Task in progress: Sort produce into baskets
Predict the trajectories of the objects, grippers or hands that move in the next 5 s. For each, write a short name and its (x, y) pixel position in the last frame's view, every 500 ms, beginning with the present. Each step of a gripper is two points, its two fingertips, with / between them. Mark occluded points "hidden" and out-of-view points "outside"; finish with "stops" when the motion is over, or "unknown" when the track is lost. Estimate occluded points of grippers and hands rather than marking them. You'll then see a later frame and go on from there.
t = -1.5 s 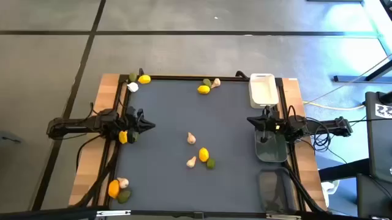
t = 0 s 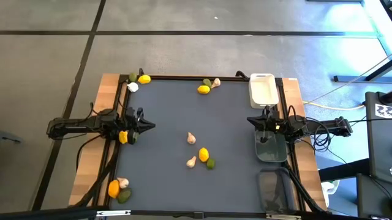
robot's left gripper: (155, 126)/(155, 127) (156, 123)/(156, 123) (155, 122)/(155, 123) (155, 121)/(155, 122) (155, 119)/(155, 120) (155, 118)/(155, 119) (155, 116)/(155, 116) (157, 115)/(157, 115) (175, 119)/(175, 119) (191, 126)/(191, 127) (191, 123)/(191, 131)
robot's right gripper: (247, 119)/(247, 119) (246, 121)/(246, 121) (246, 123)/(246, 123) (246, 122)/(246, 122) (244, 123)/(244, 123) (237, 117)/(237, 117) (228, 112)/(228, 112) (227, 113)/(228, 113) (226, 117)/(226, 117) (225, 121)/(225, 121) (221, 128)/(221, 128)

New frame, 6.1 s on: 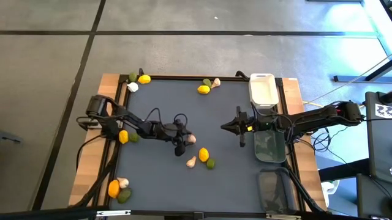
pinkish garlic bulb: (191, 139) (192, 138) (198, 134) (203, 129) (204, 126) (205, 123) (208, 118) (213, 112) (232, 93) hidden hidden
robot's left gripper: (192, 135)/(193, 144) (192, 136)/(193, 143) (198, 132)/(199, 137) (205, 127)/(206, 131) (205, 120)/(206, 124) (205, 120)/(206, 124) (205, 119)/(206, 125) (200, 121)/(203, 128) (195, 127)/(199, 134) stops
robot's right gripper: (221, 127)/(221, 127) (221, 125)/(221, 125) (221, 126)/(221, 125) (221, 133)/(221, 121) (207, 132)/(209, 120) (202, 128)/(204, 116) (203, 126)/(204, 119) (211, 115)/(213, 109) (229, 94)/(232, 88) (248, 84)/(252, 80) (254, 91)/(259, 88)

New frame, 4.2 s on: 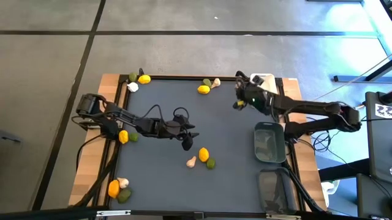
pinkish garlic bulb: (239, 86) hidden hidden hidden (255, 96) hidden hidden (255, 96) stops
pinkish garlic bulb: (192, 162) (192, 162) (192, 162) (192, 162) (192, 162) (192, 162) (192, 162) (193, 161) (194, 154) (195, 145) (199, 141)
robot's left gripper: (195, 128)/(199, 134) (195, 128)/(199, 134) (195, 128)/(199, 134) (195, 128)/(199, 134) (196, 136)/(198, 143) (191, 155)/(191, 163) (192, 159)/(191, 168) (192, 160)/(191, 167) (191, 159)/(191, 162) (193, 145)/(193, 150) (197, 141)/(197, 146)
robot's right gripper: (237, 87)/(241, 83) (252, 87)/(257, 83) (253, 93)/(258, 90) (251, 92)/(258, 86) (234, 100)/(239, 93) (230, 120)/(232, 111) (229, 121)/(231, 111) (229, 119)/(232, 110) (227, 118)/(230, 109) (223, 130)/(222, 121) (214, 141)/(212, 130)

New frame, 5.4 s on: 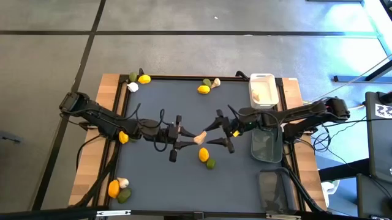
pinkish garlic bulb: (200, 138) (200, 138) (204, 132) (209, 125) (213, 119) hidden hidden hidden hidden hidden hidden
robot's right gripper: (206, 142)/(203, 132) (204, 141)/(201, 134) (203, 138)/(203, 138) (204, 137)/(204, 136) (218, 118)/(218, 117) (235, 96)/(235, 95) (252, 85)/(252, 84) (260, 85)/(260, 84) (260, 92)/(260, 91) stops

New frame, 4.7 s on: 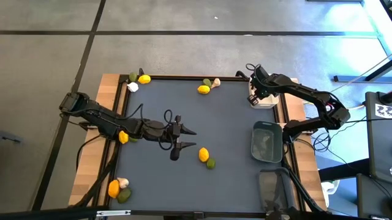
yellow lemon: (203, 155) (203, 155) (203, 155) (203, 155) (203, 155) (203, 155) (203, 155) (203, 156) (204, 151) (210, 143) (215, 138)
robot's left gripper: (197, 135)/(196, 144) (197, 135)/(196, 144) (197, 135)/(196, 144) (198, 139)/(198, 147) (205, 145)/(204, 154) (204, 145)/(202, 156) (206, 150)/(202, 160) (206, 152)/(202, 160) (206, 150)/(204, 156) (212, 139)/(212, 145) (217, 132)/(217, 138)
robot's right gripper: (259, 93)/(260, 93) (258, 94)/(262, 91) (258, 93)/(265, 89) (242, 105)/(246, 100) (236, 112)/(239, 105) (235, 115)/(237, 108) (235, 115)/(237, 108) (235, 115)/(237, 108) (234, 125)/(234, 117) (230, 138)/(230, 129) (222, 144)/(221, 134)

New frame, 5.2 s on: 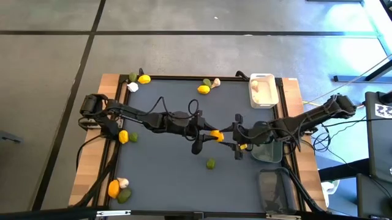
yellow lemon: (216, 136) (216, 136) (217, 136) (222, 135) (228, 133) (233, 132) hidden hidden hidden hidden hidden
robot's left gripper: (217, 131)/(217, 138) (217, 131)/(217, 137) (218, 132)/(218, 139) (218, 133)/(218, 139) (216, 133)/(216, 142) (211, 138)/(211, 148) stops
robot's right gripper: (219, 142)/(219, 132) (216, 143)/(218, 130) (216, 142)/(218, 129) (214, 140)/(215, 131) (217, 141)/(218, 132) (238, 136)/(240, 128) (258, 135)/(262, 128) (258, 135)/(263, 129) (257, 136)/(262, 131) (255, 136)/(260, 130) (255, 136)/(261, 127)

